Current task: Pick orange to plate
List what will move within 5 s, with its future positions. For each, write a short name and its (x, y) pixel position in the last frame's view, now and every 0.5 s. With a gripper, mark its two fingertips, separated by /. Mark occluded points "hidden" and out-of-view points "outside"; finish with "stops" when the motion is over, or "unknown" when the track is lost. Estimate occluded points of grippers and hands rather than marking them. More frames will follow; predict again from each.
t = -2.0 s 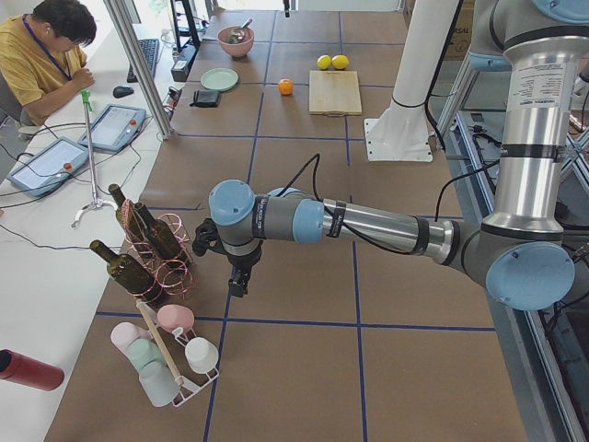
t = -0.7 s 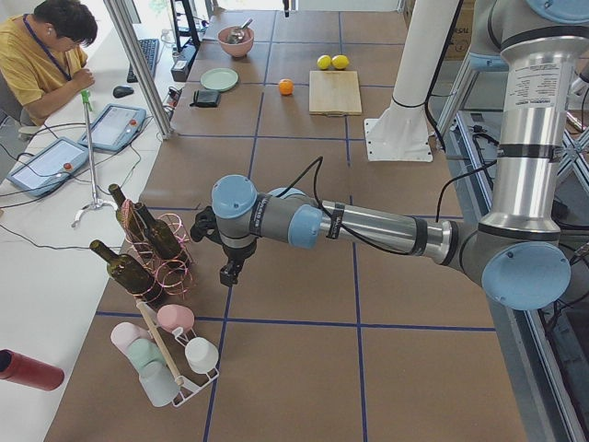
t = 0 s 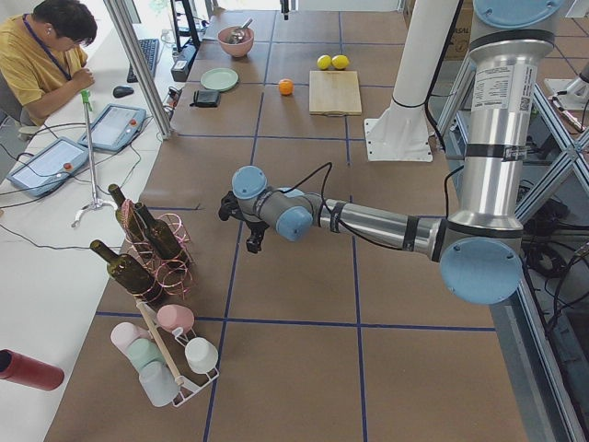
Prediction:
light blue plate: (286, 206) (286, 206) (286, 206) (286, 206) (282, 185) (276, 159) (280, 146) (285, 135) stops
robot's left gripper: (259, 248)/(269, 224) (269, 241)/(277, 219) (270, 235)/(278, 215) (274, 235)/(280, 218) (278, 226)/(278, 226) (272, 183)/(272, 182) (277, 149)/(278, 149) (283, 150)/(283, 149) (286, 150)/(286, 149) (282, 148)/(283, 139) (273, 144)/(276, 130)
robot's right gripper: (287, 21)/(284, 15) (287, 23)/(283, 16) (287, 23)/(283, 16) (287, 23)/(284, 17) (287, 23)/(284, 17) (287, 23)/(283, 17) (287, 23)/(283, 17) (286, 23)/(283, 17) (286, 24)/(282, 17) (284, 31)/(279, 24) (283, 53)/(280, 47)

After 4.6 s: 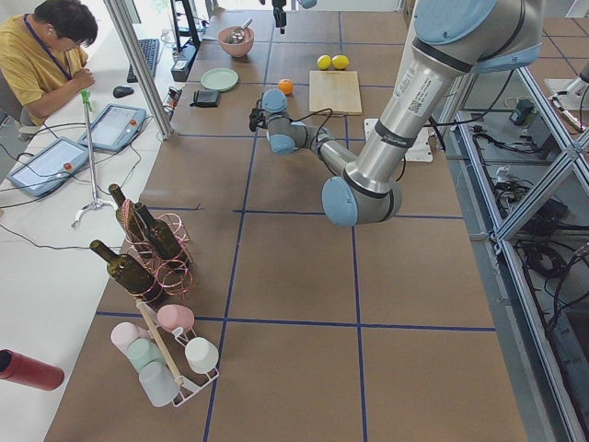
orange: (285, 87) (285, 87) (285, 87) (285, 87) (285, 87) (285, 87) (285, 87) (285, 87) (286, 99) (287, 115) (287, 128)
robot's left gripper: (279, 147)/(281, 135) (273, 145)/(275, 130) (272, 147)/(275, 132) (272, 148)/(275, 133) (272, 148)/(275, 132) (272, 149)/(275, 131) (272, 149)/(275, 130) (272, 147)/(275, 128) (266, 143)/(270, 121) (266, 157)/(269, 134) (266, 161)/(269, 137)
robot's right gripper: (283, 35)/(278, 28) (283, 58)/(281, 52) (288, 78)/(287, 70) (289, 86)/(288, 77) (288, 89)/(288, 79) (287, 92)/(287, 81) (286, 94)/(286, 83) (285, 94)/(285, 85) (280, 102)/(281, 94) (283, 125)/(286, 118) (285, 136)/(287, 127)

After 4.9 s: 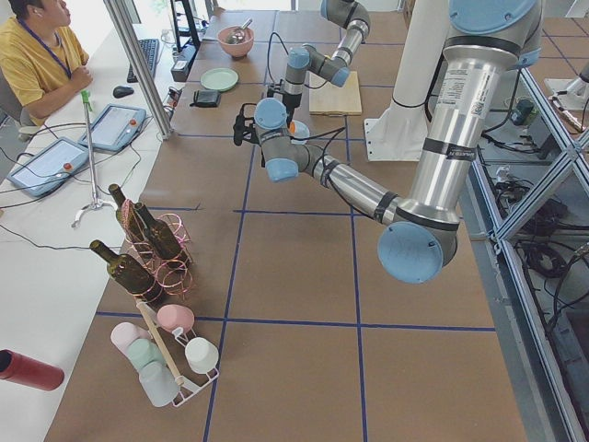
robot's left gripper: (266, 161)/(269, 137) (266, 161)/(269, 137) (266, 161)/(269, 137) (262, 168)/(265, 144) (249, 211)/(259, 188) (230, 259)/(247, 236) (229, 287)/(246, 261) (246, 295)/(260, 265) (251, 283)/(263, 252) (252, 290)/(265, 259) (243, 284)/(259, 255)
robot's right gripper: (285, 134)/(287, 126) (285, 137)/(287, 128) (285, 136)/(287, 125) (275, 104)/(279, 96) (264, 49)/(266, 44) (265, 19)/(265, 12) (269, 4)/outside (275, 4)/outside (277, 9)/(277, 2) stops

